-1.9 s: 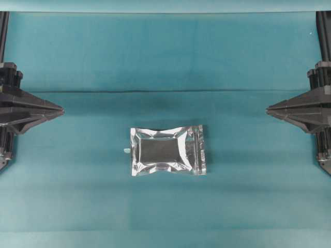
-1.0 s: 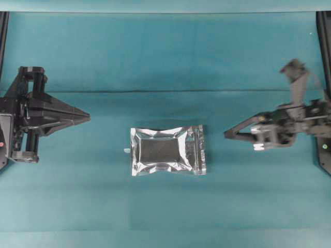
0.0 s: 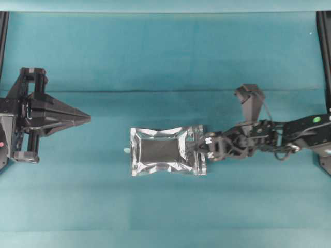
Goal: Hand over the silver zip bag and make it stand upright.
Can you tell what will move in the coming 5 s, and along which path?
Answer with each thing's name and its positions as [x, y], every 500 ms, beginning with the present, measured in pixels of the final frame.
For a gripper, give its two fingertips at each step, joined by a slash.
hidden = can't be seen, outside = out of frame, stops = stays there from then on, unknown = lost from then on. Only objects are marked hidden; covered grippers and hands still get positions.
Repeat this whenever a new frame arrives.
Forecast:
silver zip bag: [168, 150] [168, 150] [165, 150] [165, 150] [166, 147] [171, 134] [169, 138] [168, 134] [169, 140] stops
left gripper: [90, 117]/[90, 120] [90, 118]/[90, 120] [90, 117]/[90, 120] [90, 113]/[90, 116] [90, 109]/[90, 112] [90, 110]/[90, 113] [87, 111]/[87, 114] [79, 110]/[79, 113] [81, 111]/[81, 114] [87, 113]/[87, 118] [98, 115]/[98, 129]
right gripper: [192, 147]/[192, 149] [185, 149]/[185, 151] [180, 149]/[180, 151] [180, 148]/[180, 150] [179, 139]/[180, 142] [173, 128]/[174, 131] [171, 130]/[171, 133] [174, 126]/[174, 129] [175, 132]/[175, 135] stops

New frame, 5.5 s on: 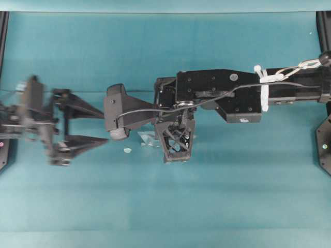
left gripper: [108, 116]/[109, 140] [130, 120]/[131, 145] [153, 124]/[153, 149] [167, 127]/[167, 150] [168, 130]/[169, 147] [169, 132]/[170, 143] stops
right gripper: [174, 133]/[174, 136] [174, 133]/[174, 136] [174, 132]/[174, 135] [174, 132]/[174, 135] [174, 132]/[174, 135] [174, 131]/[174, 135] [172, 121]/[172, 136] [170, 110]/[171, 137] [190, 99]/[189, 133] [216, 96]/[215, 130] [227, 100]/[225, 134]

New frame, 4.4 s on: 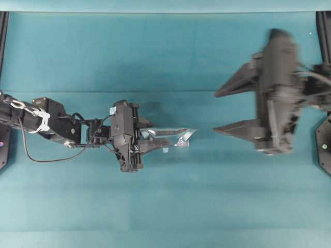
right gripper: [215, 95]/[213, 130] [225, 99]/[224, 133] [232, 102]/[231, 136] [231, 103]/[230, 136] [231, 103]/[230, 136] [231, 103]/[230, 136] stops

